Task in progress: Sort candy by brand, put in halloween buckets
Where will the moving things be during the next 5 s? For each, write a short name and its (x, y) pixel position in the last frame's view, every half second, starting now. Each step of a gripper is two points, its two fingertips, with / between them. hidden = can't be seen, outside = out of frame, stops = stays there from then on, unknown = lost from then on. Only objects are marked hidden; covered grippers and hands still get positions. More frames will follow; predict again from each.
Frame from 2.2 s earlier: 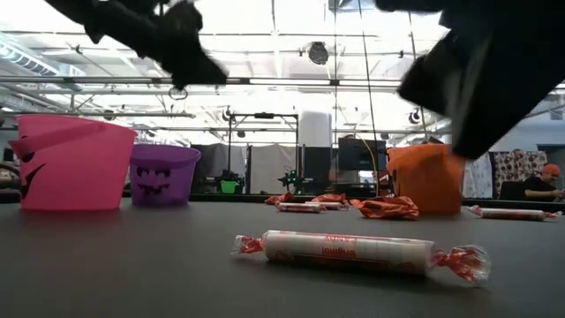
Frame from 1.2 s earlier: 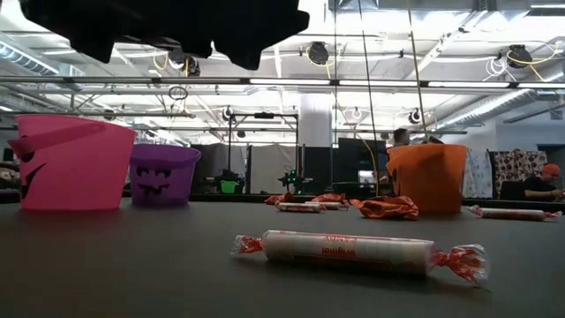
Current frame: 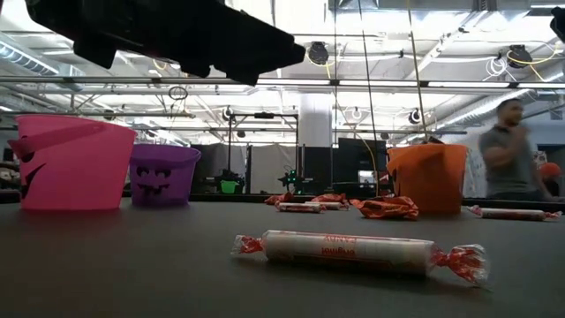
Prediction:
orange Reese's candy packet: hidden hidden hidden (419, 4) (416, 7) (411, 11) (396, 35) (376, 73) (326, 78) (279, 91) (231, 117)
left gripper: (303, 57)/(305, 49) (303, 57)/(305, 49) (314, 40)/(314, 35) (332, 11)/(329, 10) (345, 0)/(339, 0) (350, 0)/(344, 0) (351, 10)/(348, 9) (351, 30)/(350, 27) (316, 42)/(315, 39) (273, 67)/(273, 64) (224, 99)/(227, 97)
right gripper: outside (534, 53)/(521, 40) (485, 40)/(475, 28) (403, 18)/(397, 8) (368, 13)/(363, 4) (365, 21)/(358, 9) (370, 26)/(363, 15) (392, 52)/(387, 33) (404, 76)/(395, 57) (400, 88)/(393, 77) (398, 108)/(392, 101)

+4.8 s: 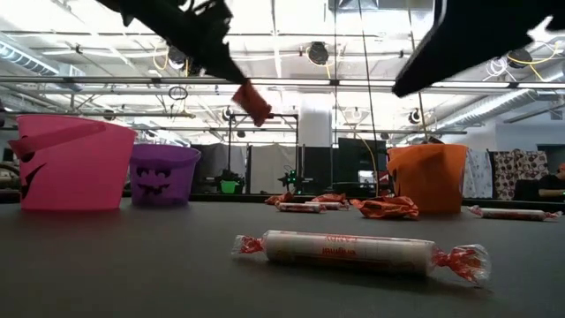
orange Reese's candy packet: (252, 102) (198, 139) (154, 141) hidden hidden hidden hidden hidden hidden hidden hidden
left gripper: (246, 84)/(248, 82) (192, 121)/(194, 119) (161, 131)/(163, 130) (159, 132)/(163, 130) (161, 133)/(164, 131) (200, 116)/(203, 113) (242, 94)/(245, 88) (253, 76)/(255, 72) (251, 74)/(252, 70) (268, 68)/(268, 60) (277, 69)/(275, 59)
right gripper: (398, 96)/(393, 89) (397, 126)/(392, 118) (395, 125)/(389, 118) (392, 127)/(386, 119) (387, 127)/(380, 120) (399, 143)/(393, 137) (428, 198)/(423, 193) (405, 159)/(401, 152) (407, 118)/(405, 99) (405, 147)/(400, 136) (402, 178)/(395, 172)

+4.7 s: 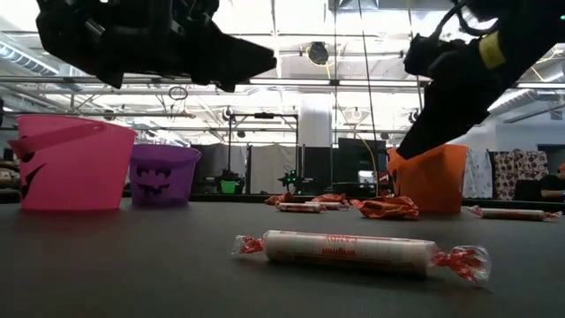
orange Reese's candy packet: (386, 208) (385, 207) (384, 203) (373, 170) (346, 101) (335, 114) (326, 125) (327, 126) (328, 127) (326, 124) (314, 118)
left gripper: (275, 65)/(275, 56) (278, 71)/(276, 61) (279, 76)/(276, 66) (274, 77)/(271, 67) (263, 57)/(254, 51) (278, 60)/(268, 54) (291, 66)/(283, 59) (300, 83)/(304, 75) (308, 101)/(324, 91) (312, 92)/(320, 86) (311, 83)/(313, 80)
right gripper: (404, 159)/(397, 151) (400, 191)/(394, 185) (396, 215)/(392, 210) (390, 187)/(385, 181) (368, 123)/(363, 116) (357, 140)/(352, 132) (348, 154)/(343, 145) (349, 153)/(343, 144) (350, 153)/(344, 144) (348, 150)/(343, 141) (339, 150)/(334, 138)

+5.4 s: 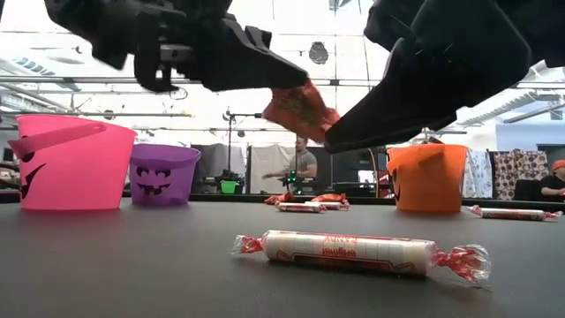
orange Reese's candy packet: (301, 111) (185, 96) (159, 92) (147, 112) (145, 118) hidden hidden hidden hidden hidden hidden
left gripper: (305, 79)/(307, 76) (196, 76)/(199, 73) (168, 82)/(170, 80) (156, 104)/(159, 102) (155, 113)/(157, 108) (161, 126)/(162, 101) (168, 118)/(170, 99) (175, 107)/(178, 97) (176, 102)/(179, 98) (165, 106)/(169, 102) (165, 107)/(169, 103)
right gripper: (330, 152)/(325, 135) (322, 147)/(317, 130) (306, 152)/(300, 140) (292, 153)/(288, 147) (285, 150)/(281, 145) (286, 150)/(282, 145) (295, 141)/(287, 137) (304, 131)/(293, 128) (320, 144)/(308, 142) (342, 195)/(336, 192) (337, 190)/(332, 187)

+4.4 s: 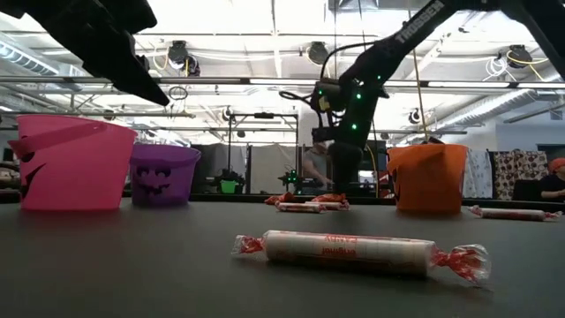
orange Reese's candy packet: (328, 200) (326, 200) (324, 200) (324, 200) (323, 200) (311, 168) (225, 109) (187, 101) (184, 121) (187, 120) hidden
left gripper: (165, 106)/(169, 102) (165, 107)/(169, 102) (165, 108)/(169, 103) (165, 108)/(169, 103) (164, 108)/(168, 103) (164, 108)/(168, 103) (164, 106)/(169, 102) (173, 47)/(176, 43) (157, 37)/(161, 29) (151, 45)/(156, 37) (152, 52)/(157, 43)
right gripper: (343, 196)/(336, 193) (338, 190)/(333, 187) (333, 185)/(329, 182) (335, 199)/(333, 196) (337, 201)/(334, 200) (321, 175)/(318, 172) (231, 125)/(228, 121) (189, 118)/(186, 114) (186, 138)/(182, 133) (190, 137)/(184, 132) (204, 133)/(192, 125)

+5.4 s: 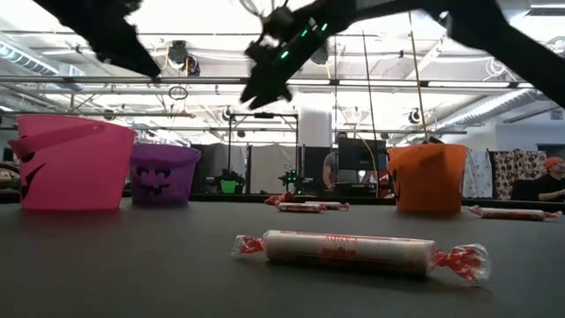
orange Reese's candy packet: (280, 199) (280, 199) (280, 199) (280, 199) (280, 199) (282, 192) (283, 185) (285, 178) (237, 157) (189, 135) (160, 139)
left gripper: (154, 78)/(160, 71) (232, 127)/(237, 123) (280, 172)/(288, 170) (289, 191)/(297, 186) (275, 189)/(284, 189) (277, 184)/(285, 184) (279, 180)/(285, 178) (281, 175)/(285, 173) (233, 154)/(237, 152) (186, 132)/(190, 131) (158, 136)/(162, 135)
right gripper: (250, 109)/(241, 101) (296, 102)/(289, 91) (316, 87)/(311, 78) (345, 66)/(342, 54) (378, 56)/(380, 39) (377, 54)/(379, 37) (375, 53)/(379, 36) (374, 51)/(379, 34) (368, 56)/(372, 39) (362, 61)/(365, 43) (358, 61)/(362, 44)

